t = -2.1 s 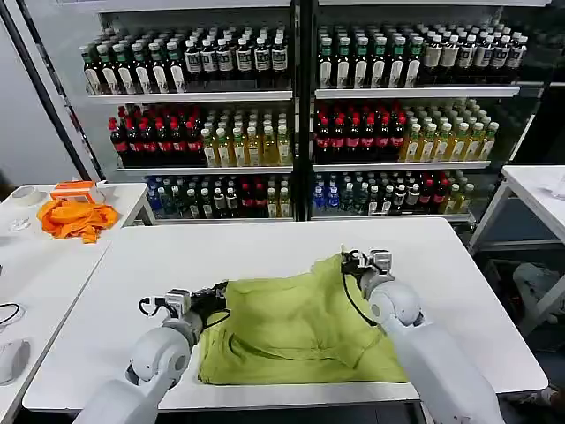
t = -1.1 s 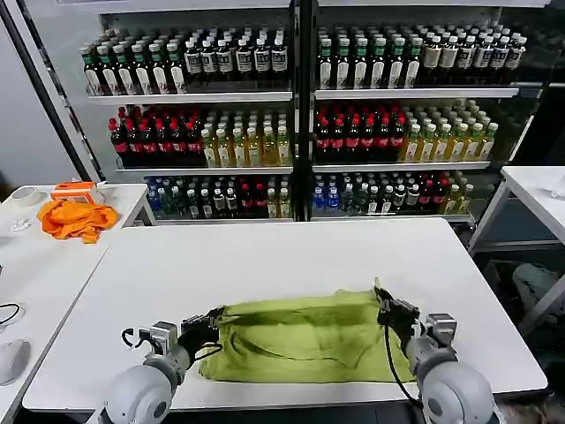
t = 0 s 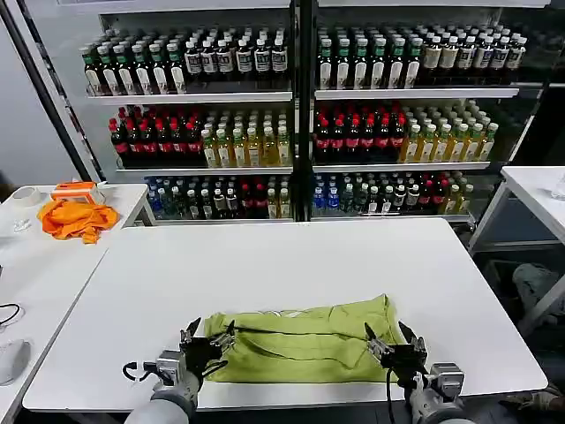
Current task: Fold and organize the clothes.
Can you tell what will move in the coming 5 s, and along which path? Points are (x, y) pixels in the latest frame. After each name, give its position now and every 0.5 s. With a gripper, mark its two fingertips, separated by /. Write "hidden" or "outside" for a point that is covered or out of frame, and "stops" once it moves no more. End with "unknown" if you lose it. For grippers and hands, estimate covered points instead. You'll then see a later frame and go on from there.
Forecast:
lime green T-shirt: (304, 345) (304, 345) (306, 345) (271, 337) (238, 329) (257, 330) (261, 331) (265, 331) (268, 331) stops
robot's left gripper: (205, 322)/(236, 323) (221, 333)/(224, 332) (225, 336)/(226, 335) (200, 320)/(201, 320) (153, 295)/(154, 295) (224, 292)/(224, 292) (264, 305)/(287, 296) (258, 304)/(283, 297) (211, 319)/(238, 312) (236, 320)/(237, 319) (243, 319)/(243, 318)
robot's right gripper: (364, 325)/(396, 323) (365, 333)/(398, 331) (364, 334)/(398, 333) (369, 329)/(403, 328) (371, 329)/(405, 328) (376, 330)/(411, 329) (378, 329)/(412, 328) (378, 328)/(412, 327) (375, 329)/(409, 328) (377, 330)/(411, 330) (379, 331)/(413, 332)

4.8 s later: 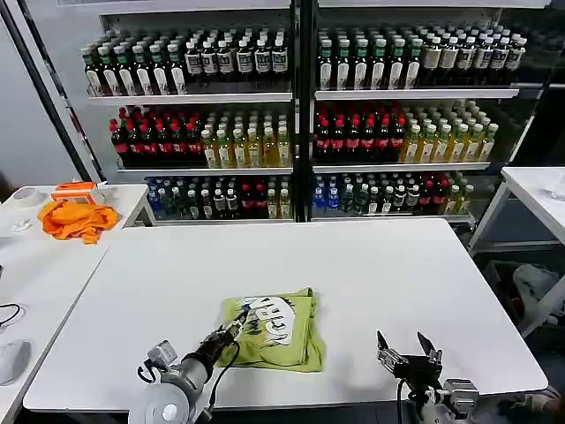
lime green T-shirt: (271, 331) (274, 329) (207, 312) (167, 304) (199, 304) (264, 301) (291, 301) stops
robot's left gripper: (242, 321)/(242, 320) (241, 312)/(241, 311) (202, 292)/(202, 292) (142, 271)/(143, 271) (228, 297)/(229, 297) (294, 282)/(322, 295) (301, 253)/(332, 259) (209, 267)/(241, 267) (196, 303)/(229, 305) (201, 320)/(235, 323) (202, 324)/(236, 328)
robot's right gripper: (379, 331)/(413, 331) (378, 332)/(412, 333) (378, 328)/(411, 329) (370, 325)/(403, 326) (376, 328)/(410, 329) (381, 326)/(415, 328) (364, 320)/(396, 320) (327, 303)/(351, 305) (322, 293)/(322, 293) (328, 290)/(328, 290) (337, 288)/(337, 288)

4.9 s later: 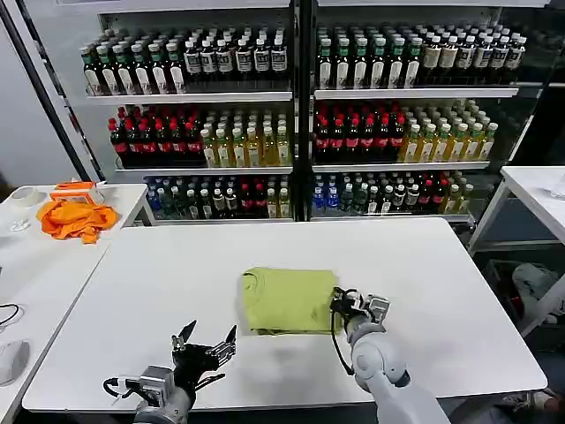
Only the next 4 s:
lime green T-shirt: (291, 301) (291, 301) (295, 300) (304, 297) stops
robot's left gripper: (202, 323)/(236, 327) (203, 323)/(236, 327) (204, 324)/(238, 328) (212, 323)/(246, 328) (229, 324)/(261, 329) (243, 322)/(274, 328) (236, 314)/(266, 318) (225, 304)/(257, 307) (204, 305)/(238, 307)
robot's right gripper: (335, 288)/(335, 288) (329, 286)/(329, 286) (328, 292)/(328, 292) (330, 291)/(355, 292) (332, 281)/(359, 282) (351, 277)/(380, 278) (359, 276)/(389, 277) (360, 277)/(390, 278) (370, 285)/(403, 284)

